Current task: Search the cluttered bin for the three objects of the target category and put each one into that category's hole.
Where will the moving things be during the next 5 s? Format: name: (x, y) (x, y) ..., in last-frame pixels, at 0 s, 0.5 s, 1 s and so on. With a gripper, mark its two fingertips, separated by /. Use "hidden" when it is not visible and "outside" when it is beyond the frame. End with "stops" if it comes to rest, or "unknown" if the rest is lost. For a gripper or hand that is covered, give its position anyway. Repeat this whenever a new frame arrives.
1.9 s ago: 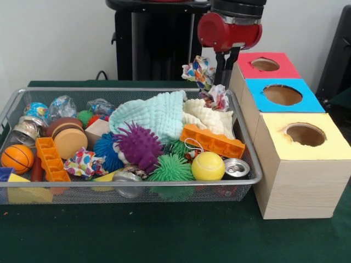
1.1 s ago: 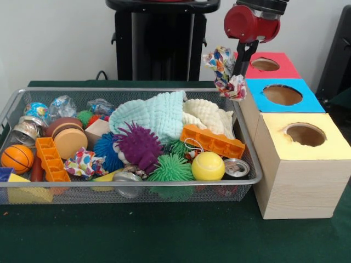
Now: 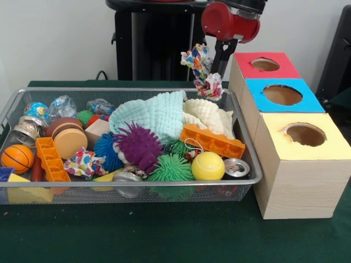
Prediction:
crumpled polka-dot wrapping paper: (202, 72) (213, 82) (224, 88) (227, 87) (232, 79) (242, 71) (265, 78) (262, 91) (230, 117) (233, 123) (245, 120)
gripper: (216, 79)/(216, 79) (225, 87)/(225, 87) (235, 94)/(235, 94) (239, 94)/(239, 94) (244, 87)/(244, 87) (252, 78)/(252, 78) (279, 84)/(279, 84) (281, 96)/(281, 96) (243, 124)/(243, 124) (238, 131)/(238, 131) (258, 129)/(258, 129)

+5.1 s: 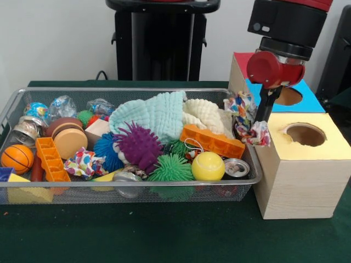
crumpled polka-dot wrapping paper: (247, 119) (260, 94) (261, 86) (255, 83) (244, 87) (216, 97) (199, 102) (201, 105) (206, 106) (240, 97) (286, 89)
gripper: (262, 124)/(262, 124) (275, 99)/(275, 99) (272, 93)/(272, 93) (268, 91)/(268, 91) (255, 96)/(255, 96) (216, 109)/(216, 109) (209, 111)/(209, 111) (217, 113)/(217, 113) (220, 113)/(220, 113) (259, 103)/(259, 103) (310, 93)/(310, 93)

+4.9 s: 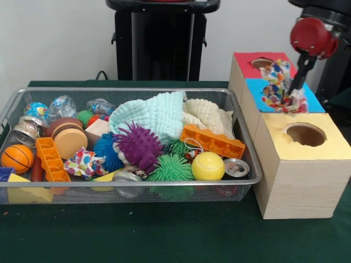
crumpled polka-dot wrapping paper: (283, 89) (296, 89) (285, 102) (283, 113) (294, 118) (303, 122) (306, 128) (301, 139) (295, 147) (296, 147) (298, 145)
gripper: (299, 95)/(299, 95) (307, 97)/(307, 97) (288, 110)/(288, 110) (293, 123)/(293, 123) (305, 127)/(305, 127) (315, 133)/(315, 133) (316, 141)/(316, 141) (306, 156)/(306, 156) (299, 167)/(299, 167) (300, 167)/(300, 167) (307, 161)/(307, 161)

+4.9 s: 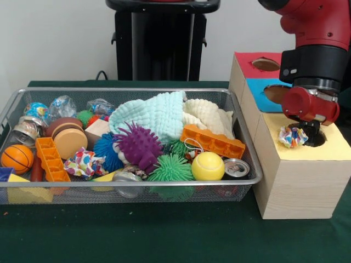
gripper: (306, 161)/(306, 161) (307, 161)/(307, 161) (306, 161)/(306, 161) (305, 161)/(305, 161) (305, 161)/(305, 161) (305, 161)/(305, 161) (305, 162)/(305, 162) (305, 162)/(305, 162) (300, 163)/(300, 163) (298, 164)/(298, 164) (295, 161)/(295, 161)

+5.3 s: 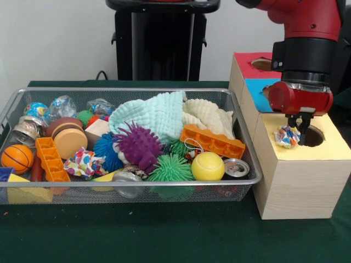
crumpled polka-dot wrapping paper: (292, 144) (292, 144) (293, 144) (292, 144) (291, 143) (291, 140) (291, 138) (291, 136) (291, 130) (292, 121) (292, 121)
sorting box with three holes: (288, 138) (288, 138) (289, 138) (288, 138) (288, 137) (288, 136) (288, 135) (288, 134) (289, 130) (289, 125) (289, 125)
gripper: (294, 152)/(294, 152) (295, 145)/(295, 145) (301, 145)/(296, 145) (307, 144)/(295, 145) (307, 144)/(294, 144) (308, 138)/(294, 139) (308, 137)/(295, 138) (307, 136)/(295, 137) (308, 127)/(295, 129) (309, 119)/(296, 121) (309, 119)/(295, 121)

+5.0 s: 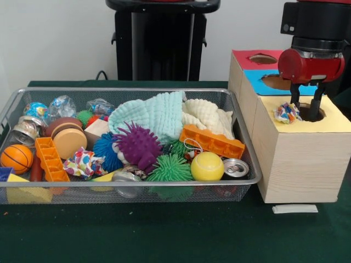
crumpled polka-dot wrapping paper: (292, 121) (303, 141) hidden hidden hidden hidden hidden hidden hidden hidden hidden
sorting box with three holes: (289, 125) (290, 138) stops
gripper: (309, 119)/(296, 121) (298, 115)/(298, 115) (287, 101)/(287, 101) (282, 100)/(282, 100) (227, 116)/(227, 116) (149, 142)/(149, 142) (140, 155)/(140, 155) (135, 159)/(135, 159) (114, 165)/(114, 165) (102, 169)/(102, 169) (96, 166)/(96, 166)

